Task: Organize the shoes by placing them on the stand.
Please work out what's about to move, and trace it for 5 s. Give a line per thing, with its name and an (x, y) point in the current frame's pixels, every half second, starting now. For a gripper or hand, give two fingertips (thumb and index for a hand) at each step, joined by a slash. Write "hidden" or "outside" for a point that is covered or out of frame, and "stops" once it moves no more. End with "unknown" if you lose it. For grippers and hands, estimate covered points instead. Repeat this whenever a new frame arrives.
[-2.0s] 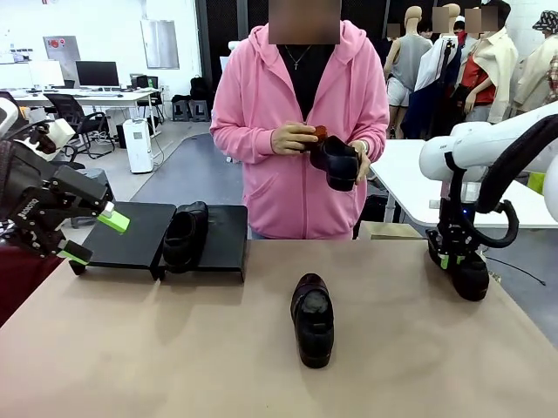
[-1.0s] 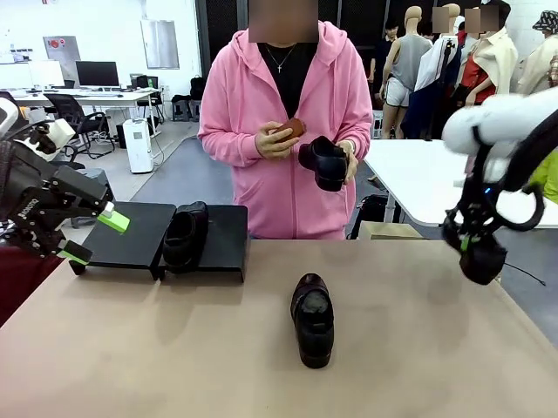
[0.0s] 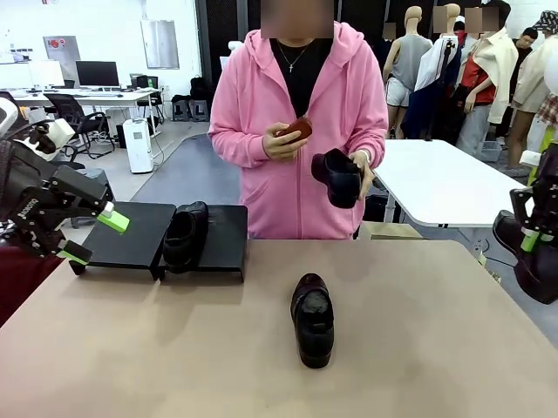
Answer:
black leather shoe: (529, 257) hidden hidden hidden (483, 224) (398, 254) (313, 283) (272, 312) (257, 334) (244, 342) (243, 343)
dark brown leather shoe: (337, 178) (349, 232) (362, 287) (369, 320) stops
brown wooden shoe brush: (295, 132) (296, 141) (297, 150) (287, 180) (263, 229) hidden hidden hidden hidden hidden hidden
hand on the left: (289, 125)/(301, 132) (290, 134)/(301, 143) (291, 143)/(301, 153) (282, 174)/(289, 185) (261, 226)/(263, 236) outside outside outside outside outside (262, 244)/(257, 254)
hand on the right: (350, 157)/(361, 198) (367, 214)/(376, 250) (383, 271)/(392, 303) (372, 277)/(379, 299) (332, 219)/(335, 228) outside outside outside (348, 242)/(354, 252) (359, 243)/(364, 254) (362, 242)/(368, 253)
robot's right gripper: (529, 250)/(525, 249) (532, 227)/(528, 225) outside outside (434, 210)/(431, 209) (278, 256)/(275, 255) (264, 272)/(261, 271) (256, 319)/(253, 319) (243, 329)/(240, 329) (239, 327)/(224, 326) (262, 305)/(224, 297)

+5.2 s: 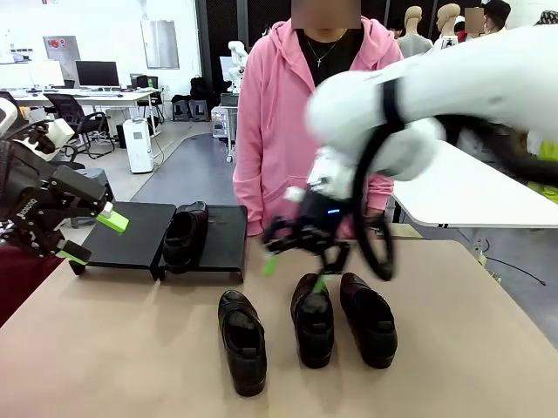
hand on the right: (362, 241)/(368, 253) (358, 243)/(364, 253) (357, 242)/(362, 253) (354, 241)/(360, 252) (352, 240)/(357, 251) (351, 240)/(357, 251) (352, 240)/(357, 251) (353, 240)/(358, 251) (355, 239)/(360, 249) (359, 237)/(365, 242) (351, 239)/(357, 250)
robot's left gripper: (123, 228)/(91, 256) (123, 228)/(91, 256) (123, 228)/(91, 256) (123, 228)/(91, 256) (123, 228)/(91, 256) (164, 249)/(120, 271) (236, 285)/(184, 287) (243, 287)/(194, 288) (244, 331)/(199, 336) (249, 353)/(205, 358) (240, 342)/(216, 345)
robot's right gripper: (305, 292)/(260, 276) (485, 273)/(450, 234) (520, 274)/(498, 233) (522, 270)/(499, 228) stops

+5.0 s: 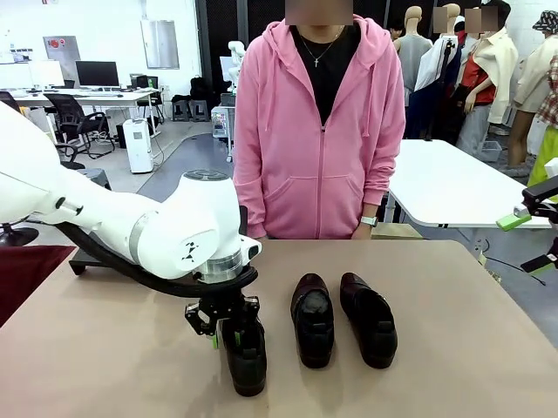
black leather shoe: (243, 343) (249, 340) (254, 293) (209, 229) (198, 223) (203, 203) (217, 210) (223, 220) (223, 232) (221, 241) (221, 241)
robot's left gripper: (240, 342)/(216, 345) (233, 340)/(230, 340) (238, 294)/(235, 294) (191, 233)/(188, 233) (185, 233)/(183, 233) (194, 204)/(192, 204) (205, 211)/(203, 211) (209, 225)/(208, 225) (213, 227)/(205, 226) (223, 219)/(198, 219) (244, 216)/(205, 219)

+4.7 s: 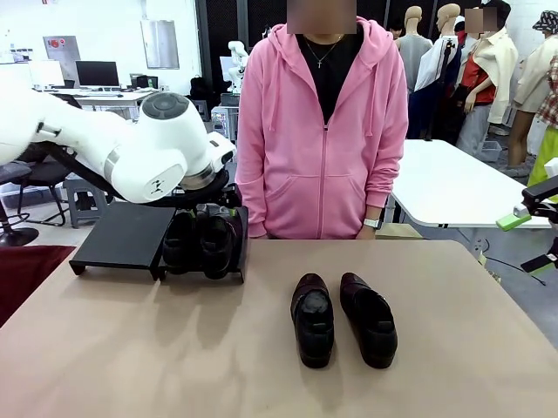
robot's left gripper: (230, 214)/(197, 214) (240, 225)/(200, 232) (135, 246)/(101, 276) (121, 238)/(88, 271) stops
robot's right gripper: (523, 269)/(500, 227) (523, 270)/(500, 227) (523, 270)/(500, 227) (523, 270)/(500, 227) (523, 270)/(500, 227) (521, 270)/(496, 228) (361, 292)/(318, 277) (340, 301)/(295, 294) (337, 311)/(294, 305) (347, 316)/(305, 308) (350, 324)/(311, 317)

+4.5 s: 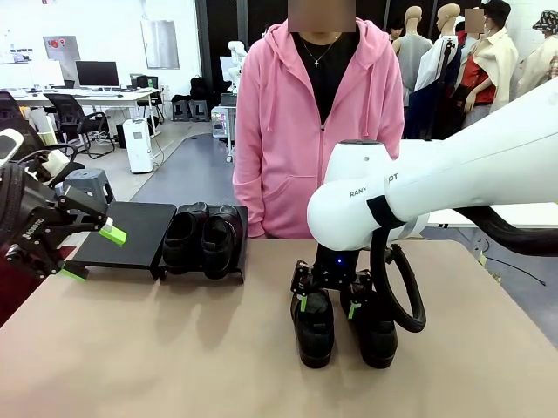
dark leather shoe with grey stuffing: (312, 320) (311, 320) (310, 320) (309, 321) (304, 326) (257, 332) (210, 342) (213, 351) (218, 351) stops
robot's right gripper: (347, 316)/(305, 308) (350, 324)/(311, 317) (337, 329)/(318, 326) (326, 327)/(325, 327) (333, 315)/(331, 315) (271, 357)/(269, 357) (224, 347)/(223, 347) (229, 356)/(227, 355) (243, 343)/(220, 340) (339, 314)/(296, 310) (531, 298)/(502, 276)

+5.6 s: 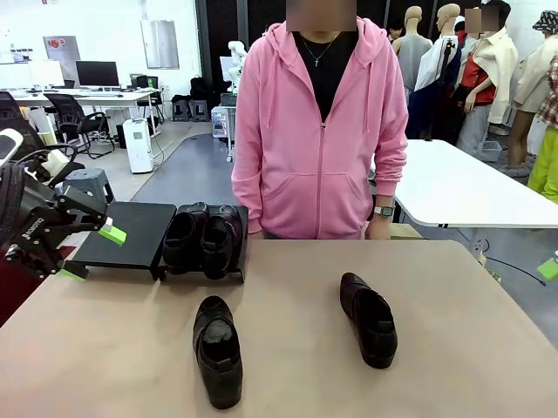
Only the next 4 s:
robot's left gripper: (122, 241)/(88, 273) (122, 241)/(88, 273) (122, 241)/(88, 273) (161, 260)/(120, 289) (268, 311)/(215, 317) (271, 310)/(219, 315) (265, 332)/(220, 341) (266, 345)/(225, 353) (255, 346)/(236, 349)

